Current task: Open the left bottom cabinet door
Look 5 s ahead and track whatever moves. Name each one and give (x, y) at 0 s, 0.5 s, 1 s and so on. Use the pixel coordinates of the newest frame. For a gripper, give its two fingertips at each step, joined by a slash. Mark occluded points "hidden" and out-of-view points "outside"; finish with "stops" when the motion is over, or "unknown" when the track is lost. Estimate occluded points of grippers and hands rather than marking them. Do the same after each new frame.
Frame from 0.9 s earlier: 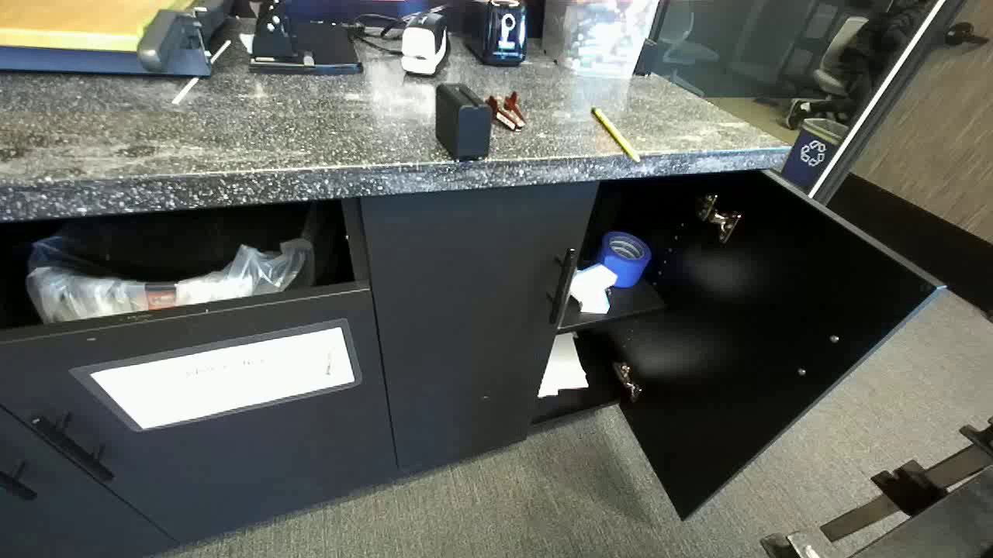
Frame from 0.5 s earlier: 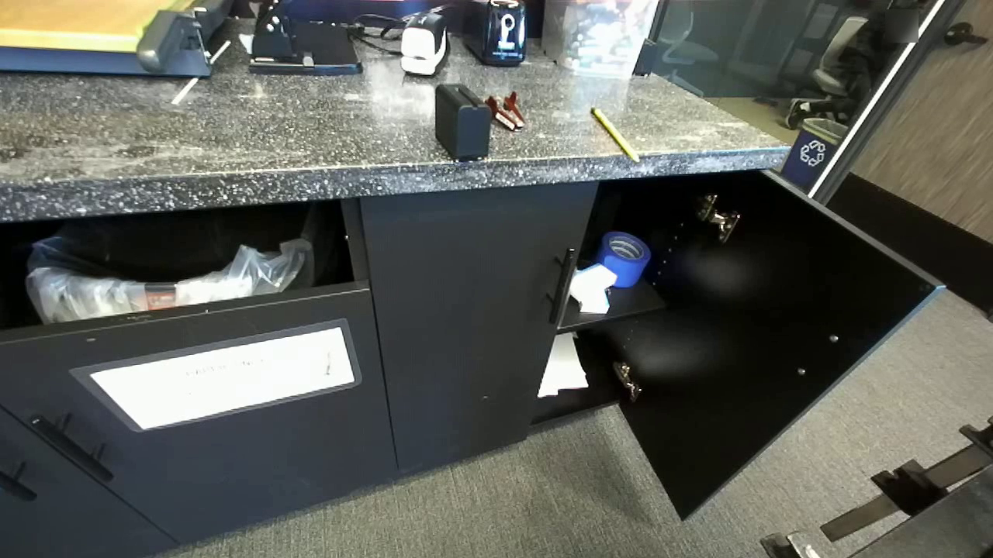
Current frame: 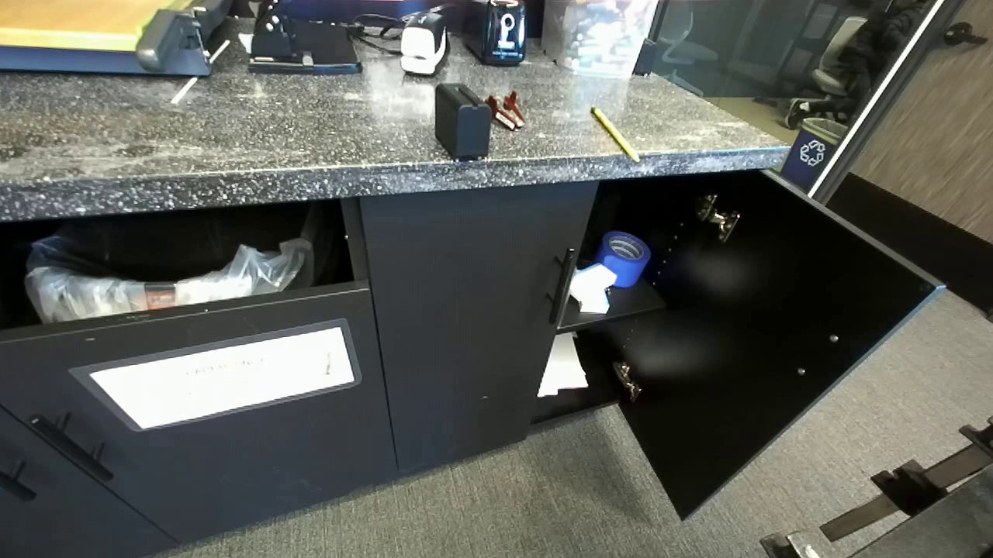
black cabinet door with bar handle: (472, 315) (472, 315) (472, 315) (472, 315) (472, 315) (472, 315) (472, 315) (472, 315) (476, 319) (482, 339) (479, 366)
gripper: outside (929, 273)/(847, 279) (778, 331)/(707, 337) (701, 344)/(641, 353) (644, 319)/(588, 327) (609, 304)/(557, 309) (578, 302)/(542, 305) (558, 302)/(549, 303) (562, 313)/(553, 313) (569, 365)/(559, 366) (547, 432)/(536, 433)

